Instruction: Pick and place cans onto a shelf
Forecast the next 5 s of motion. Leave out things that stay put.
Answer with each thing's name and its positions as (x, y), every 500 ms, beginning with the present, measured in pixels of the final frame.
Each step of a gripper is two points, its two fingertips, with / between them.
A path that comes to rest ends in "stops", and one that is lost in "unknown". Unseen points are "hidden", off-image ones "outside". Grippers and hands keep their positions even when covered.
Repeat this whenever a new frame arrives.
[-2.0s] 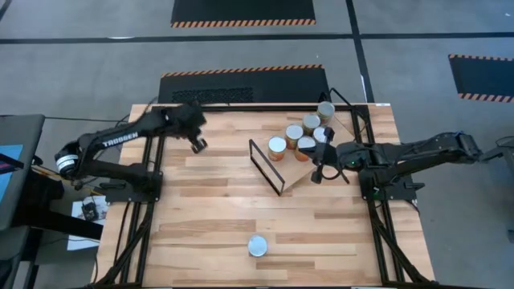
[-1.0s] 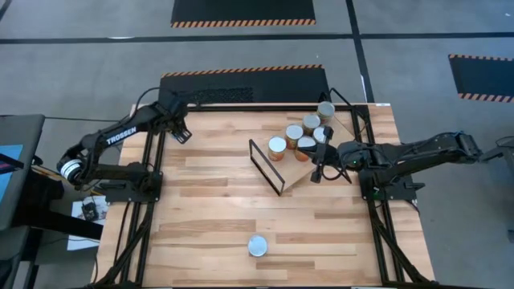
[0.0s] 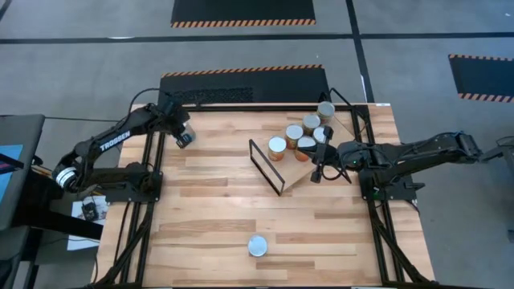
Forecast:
can with blue label: (186, 132) (218, 163) (249, 187) (269, 204) (272, 209) stops
robot's left gripper: (184, 128)/(184, 128) (212, 161)/(212, 161) (241, 197)/(241, 197) (265, 205)/(265, 205) (266, 210)/(265, 211) (262, 208)/(262, 210) (245, 202)/(245, 202) (242, 194)/(242, 194) stops
robot's right gripper: (297, 149)/(297, 149) (297, 150)/(297, 150) (297, 151)/(297, 150) (297, 151)/(297, 150) (297, 151)/(297, 151) (297, 153)/(297, 152) (292, 181)/(292, 180) (279, 221)/(278, 215) (278, 221)/(277, 212) (277, 217)/(276, 210) (272, 220)/(272, 212)

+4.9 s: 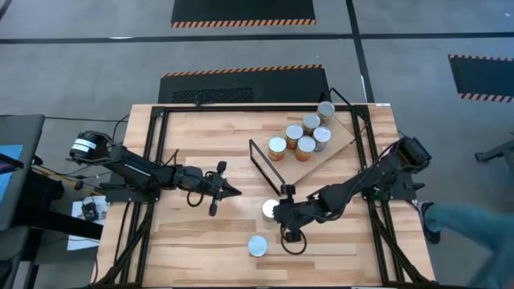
can with blue label: (272, 211) (272, 211) (289, 210) (312, 209) hidden hidden (336, 128) stops
robot's right gripper: (273, 219)/(273, 211) (268, 222)/(268, 215) (277, 221)/(277, 220) (317, 204)/(317, 203) (339, 157)/(339, 157) (337, 130)/(337, 130) (333, 129)/(333, 129) (330, 127)/(331, 126) (330, 125)/(333, 122) (310, 154)/(310, 153) (285, 219)/(285, 218)

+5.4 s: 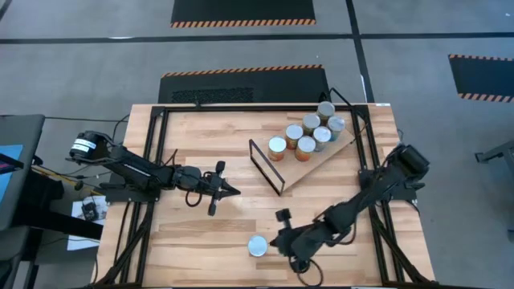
can with orange label: (257, 246) (257, 246) (260, 244) (283, 227) (303, 198) (298, 172) (291, 162) stops
robot's left gripper: (241, 193)/(241, 193) (240, 194)/(240, 194) (240, 194)/(240, 194) (240, 193)/(240, 193) (240, 193)/(240, 193) (240, 193)/(240, 193) (240, 193)/(240, 193) (240, 193)/(240, 193) (240, 193)/(240, 193) (238, 184)/(238, 184) (231, 162)/(231, 162)
robot's right gripper: (271, 246)/(271, 244) (266, 258)/(263, 251) (263, 252)/(262, 249) (280, 244)/(280, 244) (300, 203)/(300, 203) (292, 171)/(292, 171) (284, 165)/(284, 165) (283, 164)/(284, 162) (283, 163)/(284, 159) (290, 177)/(290, 176) (311, 149)/(311, 149)

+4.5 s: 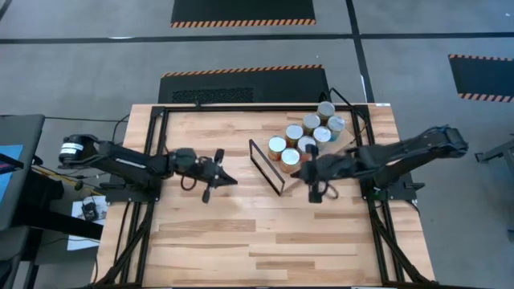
robot's left gripper: (238, 184)/(238, 184) (231, 162)/(231, 162) (224, 154)/(224, 154) (213, 149)/(213, 149) (203, 145)/(203, 145) (198, 148)/(198, 148) stops
robot's right gripper: (290, 177)/(290, 176) (311, 149)/(311, 149) (325, 141)/(325, 141) stops

